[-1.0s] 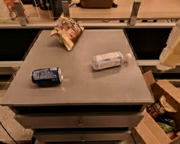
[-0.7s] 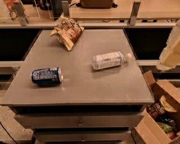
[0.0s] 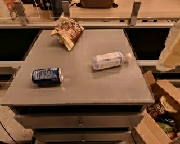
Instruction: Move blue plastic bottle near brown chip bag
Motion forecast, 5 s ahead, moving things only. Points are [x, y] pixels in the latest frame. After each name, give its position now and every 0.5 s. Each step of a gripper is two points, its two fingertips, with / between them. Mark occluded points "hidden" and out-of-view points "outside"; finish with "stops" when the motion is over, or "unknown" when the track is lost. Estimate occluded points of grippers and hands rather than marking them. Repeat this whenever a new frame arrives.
robot gripper with yellow fingers: [162, 69]/[165, 56] [140, 65]/[139, 50] [131, 64]/[130, 48] [133, 62]/[132, 46] [138, 61]/[137, 46] [142, 62]/[141, 47] [140, 66]/[139, 50] [133, 67]/[132, 52] [127, 70]/[124, 54] [118, 70]/[115, 54] [114, 69]/[111, 54]

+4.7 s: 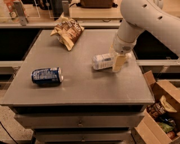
clear plastic bottle with blue label: [111, 60] [109, 59] [107, 57] [105, 54] [103, 49] [97, 42] [91, 41] [86, 42] [81, 44] [79, 46] [79, 46]
robot gripper with yellow fingers: [116, 71]/[112, 55] [113, 68]/[110, 53] [111, 65]/[108, 52] [108, 62]/[106, 49] [105, 58]/[103, 46] [99, 50]/[97, 39] [94, 48]/[92, 37] [89, 49]/[86, 38] [85, 50]/[81, 40] [85, 54]/[79, 41] [89, 55]/[81, 39]

